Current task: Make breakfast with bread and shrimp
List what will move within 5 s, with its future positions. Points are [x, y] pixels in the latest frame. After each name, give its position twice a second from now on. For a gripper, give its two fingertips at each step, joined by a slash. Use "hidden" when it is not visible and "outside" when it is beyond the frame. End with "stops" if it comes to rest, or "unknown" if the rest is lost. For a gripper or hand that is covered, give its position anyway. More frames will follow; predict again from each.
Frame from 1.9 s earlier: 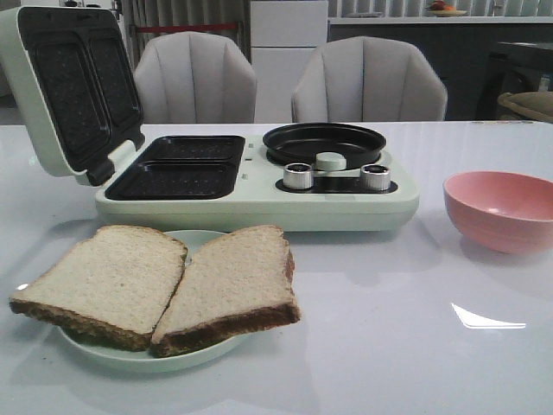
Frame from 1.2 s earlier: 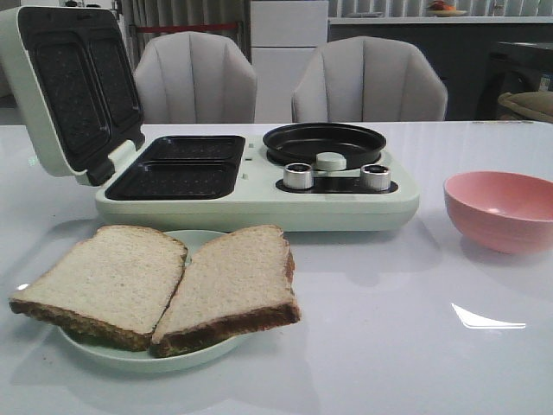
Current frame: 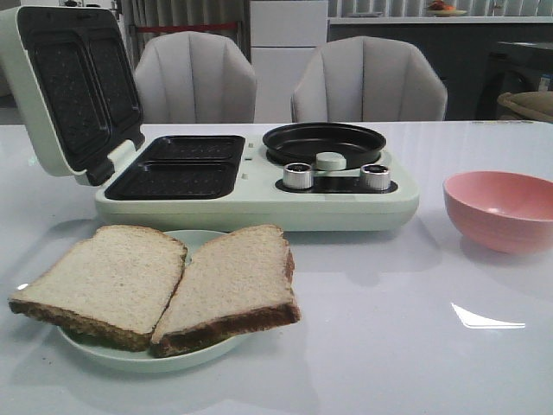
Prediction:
bread slice: [105, 285] [105, 285] [105, 285] [105, 285] [105, 285] [105, 285] [105, 285] [105, 285] [107, 285] [122, 280] [135, 269]
bread slice: [231, 290] [231, 290] [231, 290] [231, 290] [231, 290] [231, 290] [231, 290] [231, 290] [231, 290] [237, 289] [245, 288]
pale green plate: [162, 299] [162, 299] [162, 299] [162, 299] [162, 299] [162, 299] [162, 299] [162, 299] [162, 299] [170, 298] [177, 297]
robot's left gripper: outside outside outside outside outside outside [22, 281]/outside [48, 287]/[8, 354] [63, 276]/[26, 339] [67, 276]/[34, 327] [68, 273]/[55, 294]

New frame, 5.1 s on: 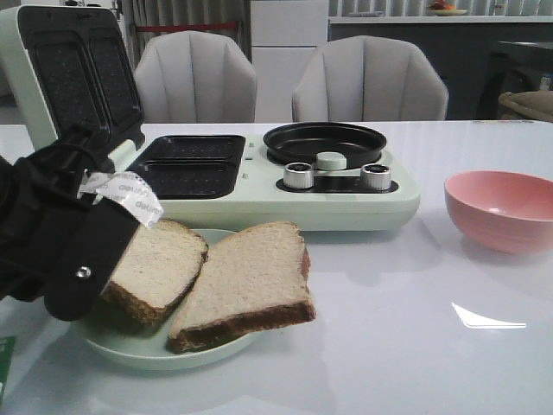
bread slice: [137, 266] [135, 187] [149, 78] [171, 47] [184, 57] [192, 94] [192, 125] [194, 131] [195, 141] [195, 140] [197, 132]
robot's left gripper: [69, 267]/[58, 285] [67, 182]/[59, 200] [82, 37]/[81, 56] outside/[127, 6] [151, 37]/[152, 50] [158, 76]/[160, 87] [162, 122]/[163, 132] [163, 128]/[165, 139] [162, 116]/[167, 153] [150, 94]/[164, 139] [133, 93]/[160, 132]

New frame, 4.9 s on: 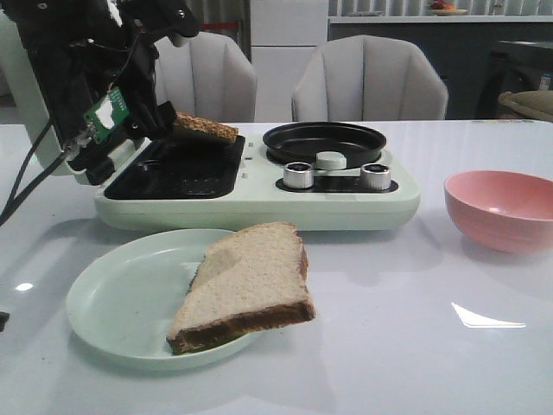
bread slice: [198, 130] [192, 145] [189, 150] stops
robot's left gripper: [135, 90]/[162, 129] [122, 120]/[156, 153] [121, 67]/[164, 98] outside outside stops
robot's right gripper: outside outside outside outside outside outside outside outside outside outside [360, 167]/[413, 196]

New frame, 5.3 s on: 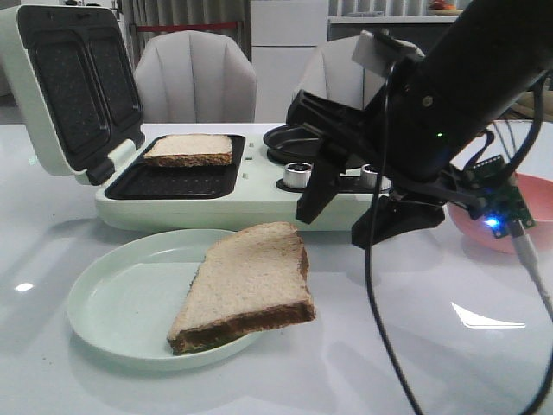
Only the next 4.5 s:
bread slice: [246, 288] [246, 288] [233, 247] [218, 193] [176, 127] [157, 153] [164, 164] stops
robot's right gripper: [306, 210]/[353, 234] [268, 239]/[312, 264] [252, 244]/[276, 261] [225, 133]/[249, 151] [193, 75]/[212, 94] [176, 111]/[197, 130] [182, 96]/[221, 115] [206, 7]/[247, 11] outside outside

